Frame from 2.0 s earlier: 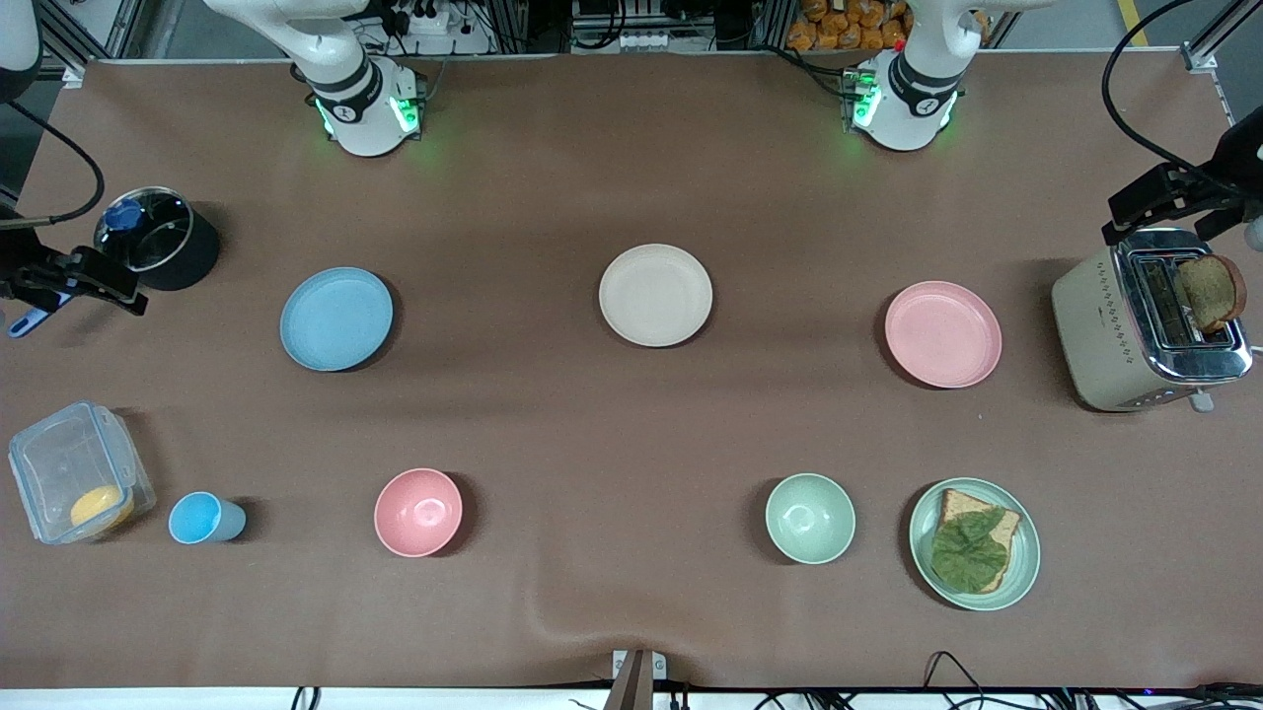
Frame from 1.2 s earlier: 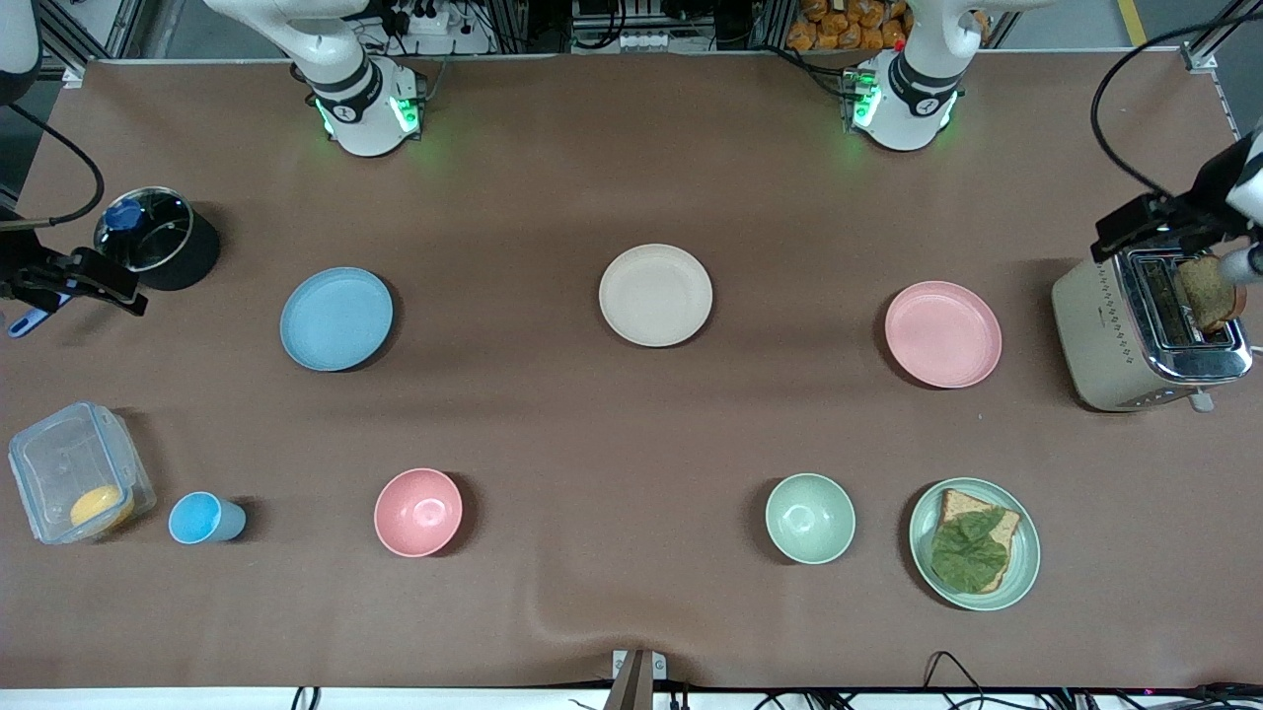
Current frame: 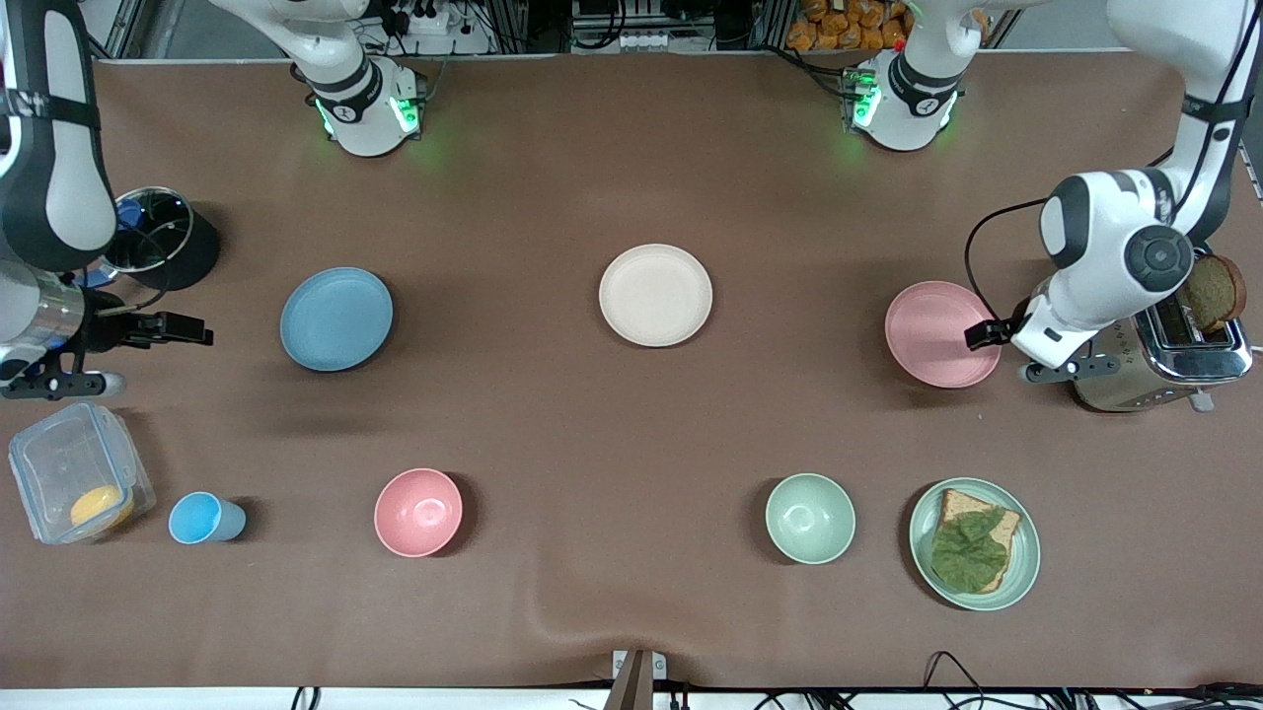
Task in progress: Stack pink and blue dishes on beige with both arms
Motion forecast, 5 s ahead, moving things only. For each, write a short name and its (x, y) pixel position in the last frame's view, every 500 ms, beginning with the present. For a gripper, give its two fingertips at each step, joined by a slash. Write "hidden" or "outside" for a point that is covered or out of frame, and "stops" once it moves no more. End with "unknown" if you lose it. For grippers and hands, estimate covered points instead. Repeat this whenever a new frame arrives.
pink plate: (943, 333) (943, 333) (943, 336) (936, 358) (841, 371) (729, 335) (692, 315) (657, 296) stops
blue plate: (335, 318) (335, 318) (335, 318) (335, 318) (336, 318) (340, 322) (342, 325) (344, 327) (364, 329) (371, 329) (386, 329)
robot's left gripper: (975, 346)/(1029, 340) (983, 343)/(1032, 336) (989, 339)/(1004, 336) (991, 349)/(995, 349) (901, 365)/(903, 364) (775, 313)/(777, 312) (715, 281)/(718, 280) (710, 278)/(712, 277) stops
robot's right gripper: (151, 342)/(209, 338) (194, 342)/(241, 331) (236, 335)/(279, 324) (264, 337)/(304, 327) (279, 335)/(302, 329) (294, 330)/(297, 329) (292, 332)/(294, 331) (293, 332)/(295, 331) (309, 331)/(311, 331) (316, 330)/(318, 330) (331, 329)/(333, 329)

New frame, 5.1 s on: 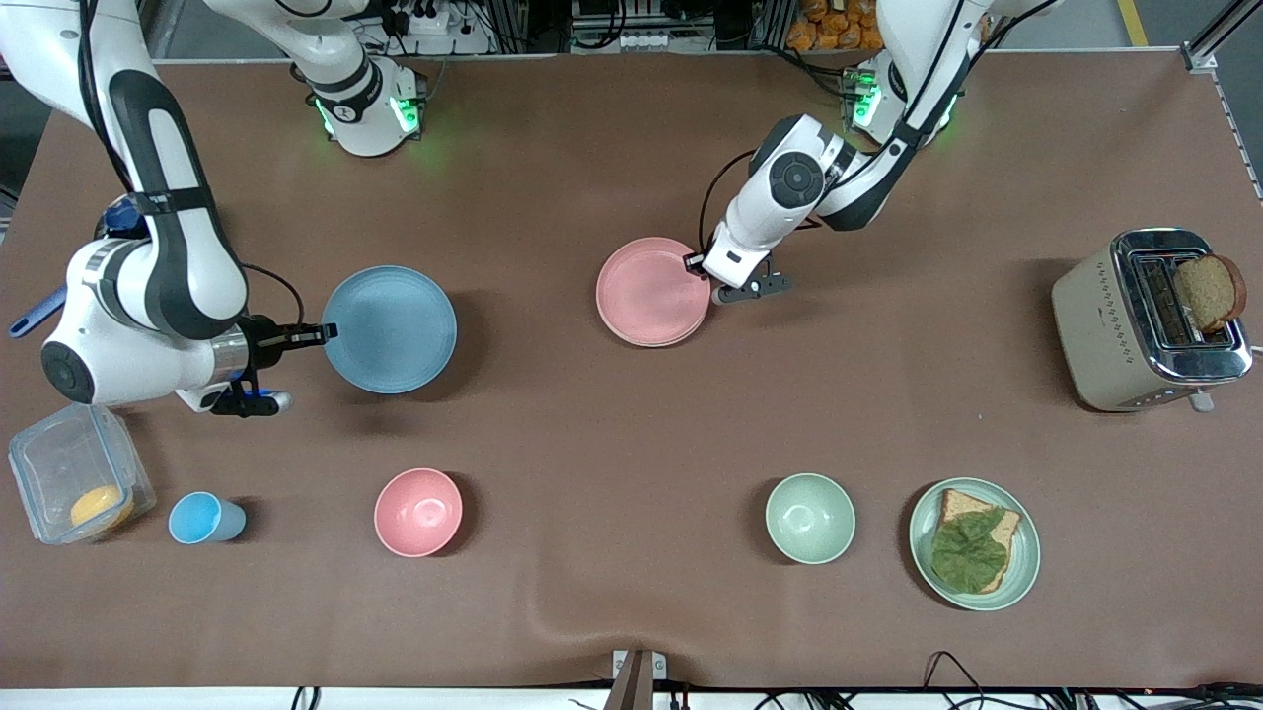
blue plate: (389, 329) (398, 327) (433, 320) (514, 301) (600, 284) (633, 282) (649, 284) stops
robot's left gripper: (703, 275)/(705, 274) (693, 287)/(713, 283) (739, 321)/(790, 306) (877, 359)/(939, 343) (989, 351)/(1057, 337) (996, 338)/(1067, 325) (1000, 304)/(1078, 292) (999, 282)/(1081, 271) (1023, 287)/(1103, 273) (1040, 283)/(1122, 273) (1068, 279)/(1152, 276)
robot's right gripper: (331, 329)/(334, 328) (339, 328)/(341, 328) (373, 324)/(375, 324) (459, 306)/(461, 306) (552, 287)/(554, 286) (589, 285)/(591, 285) (597, 294)/(599, 294) (597, 293)/(611, 289) (576, 310)/(619, 300) (489, 339)/(534, 333) (364, 365)/(415, 360)

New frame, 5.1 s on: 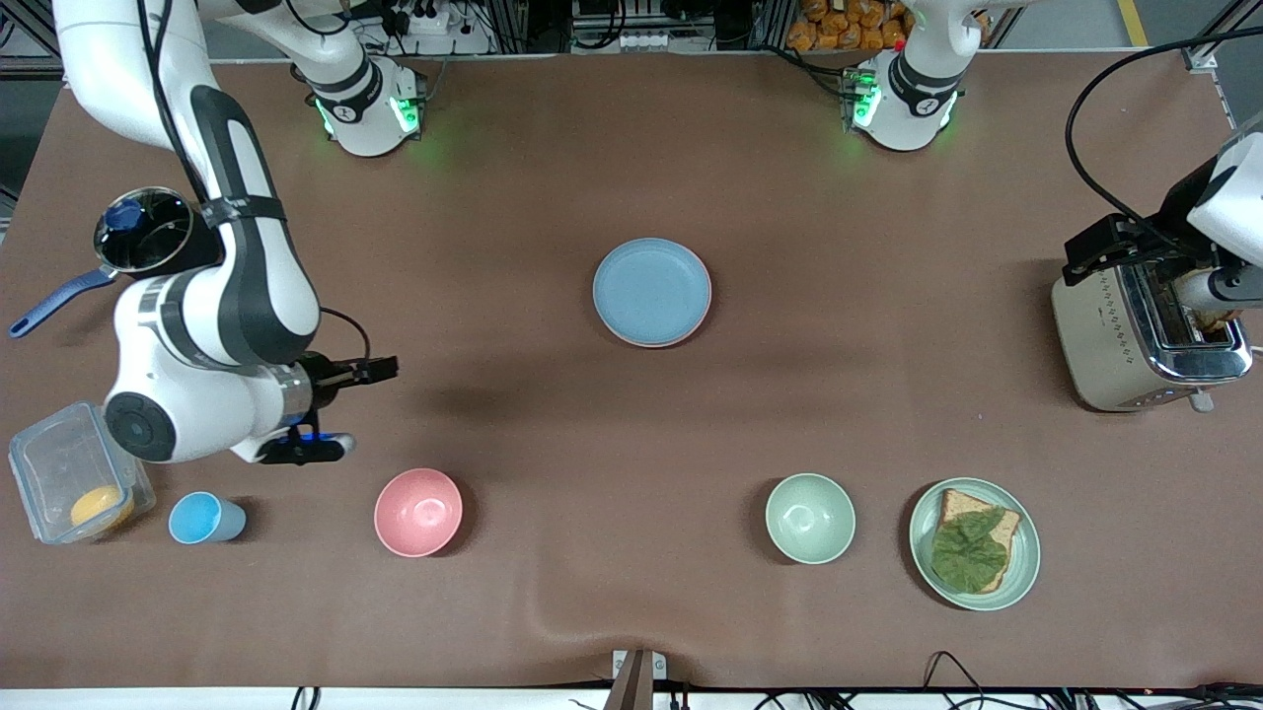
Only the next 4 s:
robot's left gripper: (1070, 279)/(1155, 275) (1069, 273)/(1153, 269) (1072, 270)/(1156, 265) (1084, 265)/(1170, 259) (1089, 263)/(1174, 256) (1089, 263)/(1175, 256) (1103, 263)/(1188, 255) stops
robot's right gripper: (342, 366)/(395, 362) (243, 363)/(308, 359) (123, 302)/(194, 304) (56, 300)/(136, 305) stops

